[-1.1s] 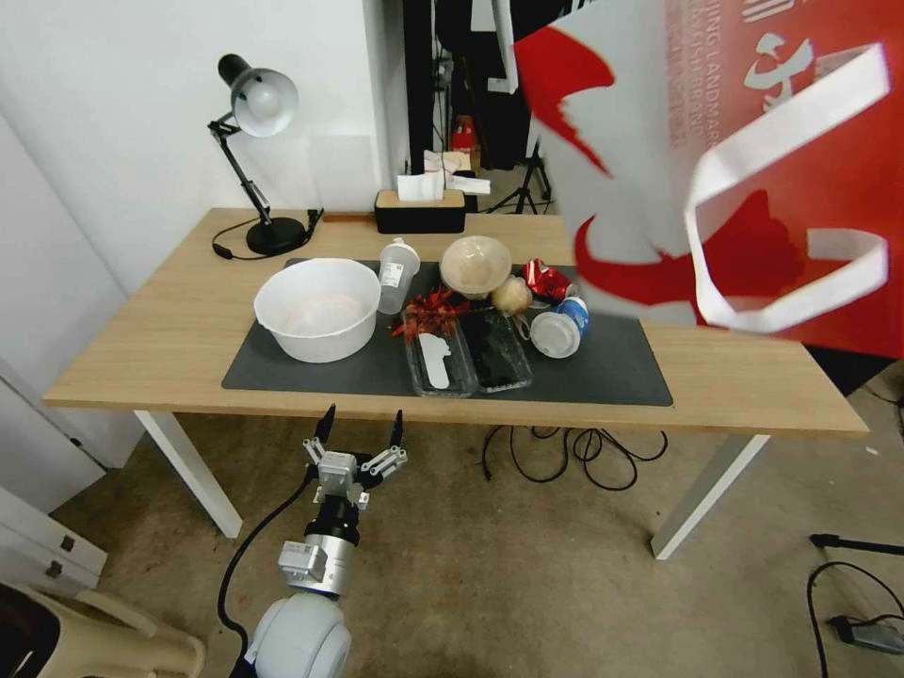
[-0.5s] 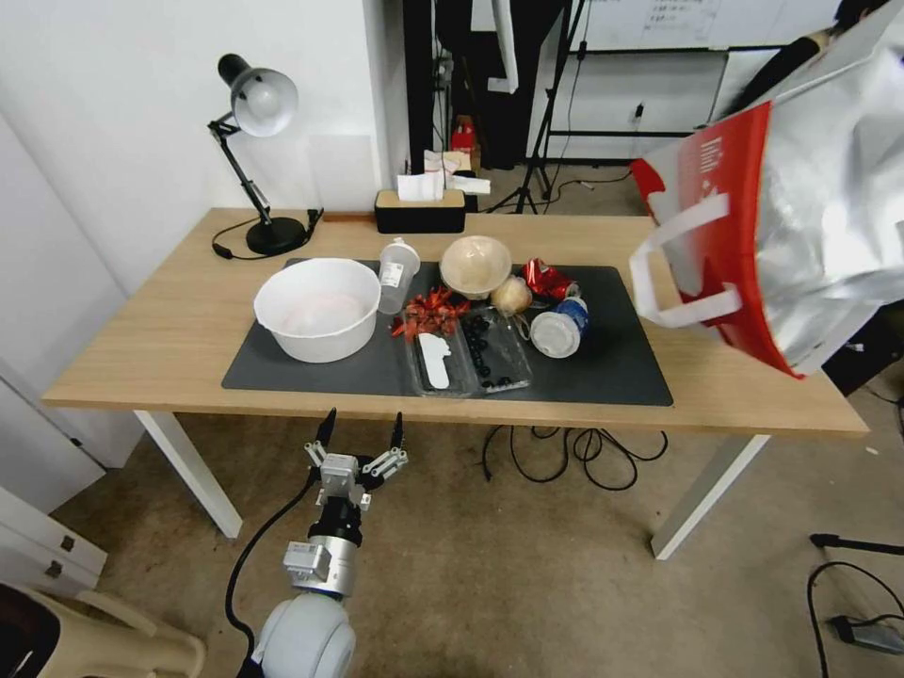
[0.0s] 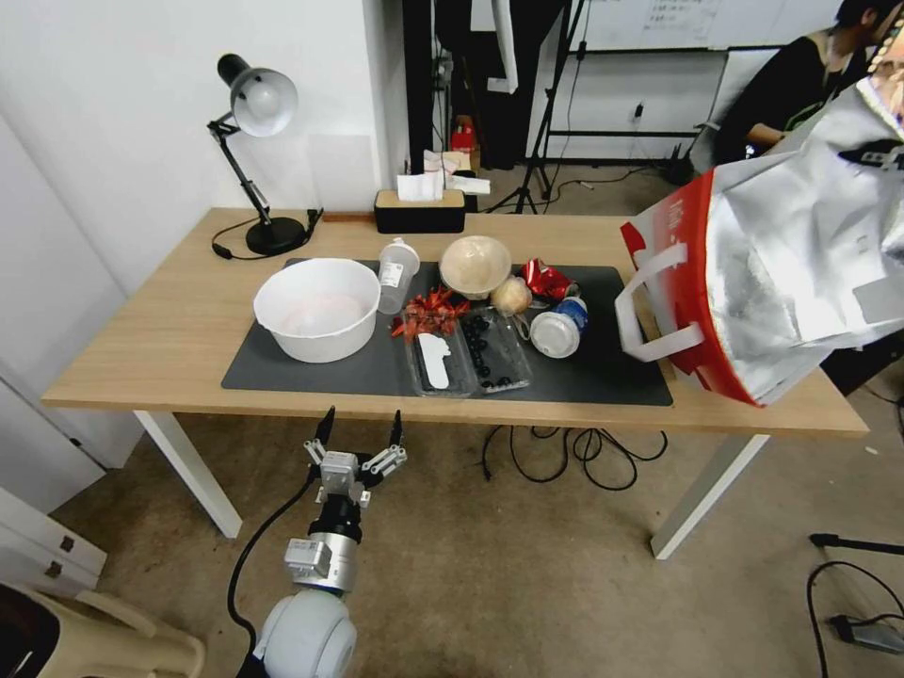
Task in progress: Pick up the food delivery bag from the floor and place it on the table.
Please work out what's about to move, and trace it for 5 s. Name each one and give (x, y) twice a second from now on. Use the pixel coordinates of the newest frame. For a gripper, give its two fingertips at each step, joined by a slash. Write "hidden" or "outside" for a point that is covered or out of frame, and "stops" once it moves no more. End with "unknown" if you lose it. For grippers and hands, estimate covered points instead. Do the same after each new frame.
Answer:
red and white delivery bag: (774, 254) (763, 254) (763, 260) (763, 266) stops
robot's left gripper: (336, 408)/(398, 412) (334, 409)/(398, 413) (346, 413)/(409, 419) (349, 415)/(412, 422) (350, 415)/(413, 421) (333, 412)/(396, 414) (299, 413)/(365, 410) (303, 410)/(369, 407) (311, 406)/(377, 404) stops
robot's right gripper: (856, 149)/(856, 149) (834, 171)/(834, 171) (863, 164)/(858, 163) (871, 167)/(834, 160) (900, 133)/(843, 126) outside/(861, 7) (770, 117)/(732, 125) (735, 276)/(688, 295) (699, 345)/(648, 366) (692, 401)/(634, 414) (695, 406)/(632, 414)

